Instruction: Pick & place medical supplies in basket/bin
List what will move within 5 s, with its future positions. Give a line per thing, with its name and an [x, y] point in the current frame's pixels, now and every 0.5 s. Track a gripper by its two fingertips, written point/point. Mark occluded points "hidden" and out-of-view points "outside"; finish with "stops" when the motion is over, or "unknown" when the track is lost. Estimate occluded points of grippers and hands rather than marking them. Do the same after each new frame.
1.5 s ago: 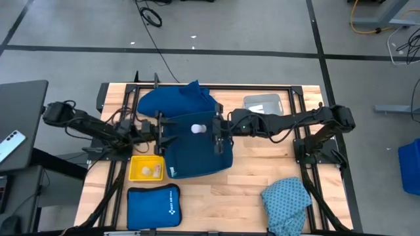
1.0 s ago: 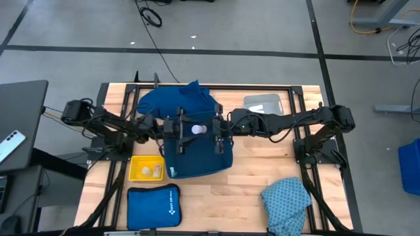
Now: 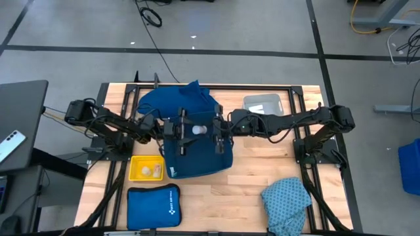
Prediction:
white gauze roll: [199, 130] [199, 129] [199, 129] [197, 130] [183, 137] [169, 144] [161, 151] [153, 155] [145, 158] hidden hidden
dark teal fabric basket: [198, 144] [198, 144] [198, 144] [198, 144] [198, 144] [198, 144] [191, 146] stops
robot's left gripper: [203, 124]/[203, 136] [203, 125]/[203, 132] [202, 124]/[203, 131] [203, 124]/[203, 132] [191, 128]/[192, 135] [177, 139]/[178, 146] [168, 148]/[168, 155] [160, 149]/[159, 156] [153, 157]/[152, 164] [155, 160]/[154, 168] [156, 156]/[155, 169]
robot's right gripper: [197, 134]/[197, 127] [197, 134]/[197, 127] [197, 135]/[197, 126] [201, 134]/[202, 122] [213, 140]/[213, 129] [222, 142]/[222, 131] [229, 148]/[229, 137] stops

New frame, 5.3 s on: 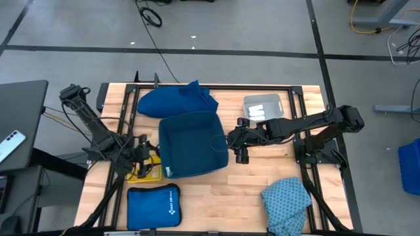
dark teal fabric basket: [193, 144] [206, 141] [219, 139] stops
robot's left gripper: [161, 150]/[161, 162] [173, 144]/[173, 157] [190, 140]/[189, 153] [195, 131]/[193, 145] [187, 127]/[186, 142] [177, 121]/[177, 135] [159, 121]/[159, 136] [162, 122]/[163, 135] [162, 122]/[164, 135] [163, 125]/[163, 138] [163, 125]/[164, 138]
robot's right gripper: [230, 148]/[231, 138] [231, 148]/[231, 137] [230, 147]/[231, 137] [212, 150]/[211, 138] [235, 145]/[235, 132] [244, 145]/[244, 133] [244, 145]/[243, 133] [243, 144]/[243, 133] [244, 151]/[243, 139] [248, 147]/[248, 136] [245, 154]/[245, 143]

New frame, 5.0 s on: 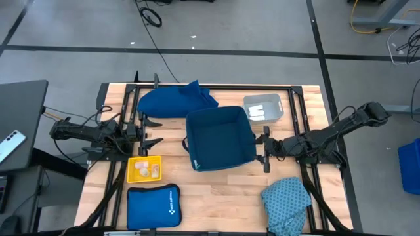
light blue patterned gown: [286, 206] [286, 206] [286, 206] [287, 207] [269, 200] [248, 184] [242, 178] stops
robot's right gripper: [245, 154]/[245, 143] [250, 180]/[250, 169] [269, 205]/[273, 196] [287, 210]/[287, 209] [273, 207]/[273, 207] [239, 181]/[239, 181] [245, 190]/[245, 190] [250, 210]/[247, 201] [267, 194]/[262, 185] [265, 188]/[259, 181] [259, 188]/[254, 180]

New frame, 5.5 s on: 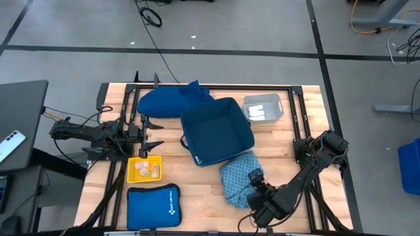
light blue patterned gown: [243, 180] [245, 178] [257, 173] [257, 173] [257, 173] [257, 174] [261, 178] [255, 180] [247, 184] [242, 183] [238, 183]
robot's left gripper: [165, 128]/[165, 141] [165, 128]/[165, 141] [165, 128]/[165, 141] [165, 128]/[165, 141] [165, 130]/[164, 143] [165, 130]/[164, 143] [165, 130]/[164, 143] [165, 140]/[162, 153] [166, 136]/[164, 150] stops
robot's right gripper: [257, 189]/[252, 180] [264, 175]/[264, 166] [274, 168]/[280, 154] [277, 171]/[286, 159] [281, 175]/[290, 162] [285, 181]/[296, 168] [282, 197]/[292, 182] [266, 195]/[277, 181] [248, 210]/[254, 192] [239, 215]/[243, 197] [231, 222]/[234, 203]

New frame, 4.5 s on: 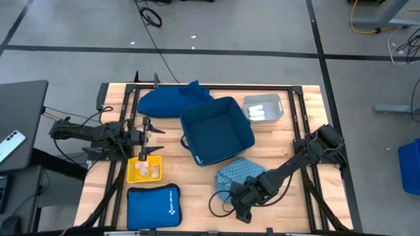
light blue patterned gown: [242, 183] [238, 183] [240, 178] [242, 174] [242, 174] [243, 173] [243, 173] [243, 172] [240, 172] [236, 179] [239, 177]
robot's right gripper: [239, 214]/[244, 196] [231, 222]/[234, 204] [231, 203]/[235, 184] [232, 197]/[234, 178] [235, 192]/[238, 174] [236, 185]/[240, 167] [246, 197]/[249, 178] [247, 193]/[249, 175] [242, 184]/[245, 171] [238, 188]/[239, 185] [242, 189]/[244, 178]

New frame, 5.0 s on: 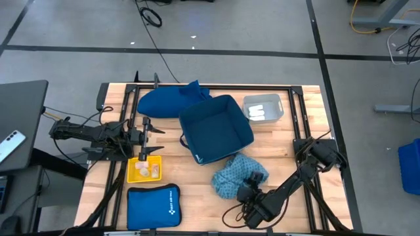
dark teal fabric basket: [216, 129] [216, 128] [216, 128] [216, 128] [216, 128] [216, 127] [227, 144] [235, 162] [225, 169] stops
light blue patterned gown: [239, 176] [237, 174] [231, 181] [222, 155] [215, 122] [210, 122] [227, 146] [234, 163] [223, 169] stops
robot's left gripper: [166, 133]/[165, 146] [166, 133]/[165, 146] [166, 133]/[165, 146] [166, 133]/[165, 146] [166, 133]/[165, 146] [166, 133]/[165, 146] [166, 133]/[165, 146] [166, 133]/[165, 146] [166, 133]/[165, 146] [164, 124]/[166, 137] [165, 126]/[165, 139]
robot's right gripper: [242, 188]/[245, 178] [241, 180]/[241, 180] [237, 192]/[237, 192] [228, 163]/[228, 163] [223, 118]/[223, 118] [214, 124]/[214, 123] [231, 158]/[232, 148] [243, 178]/[242, 167] [226, 178]/[227, 167] [227, 181]/[228, 169] [228, 183]/[229, 171]

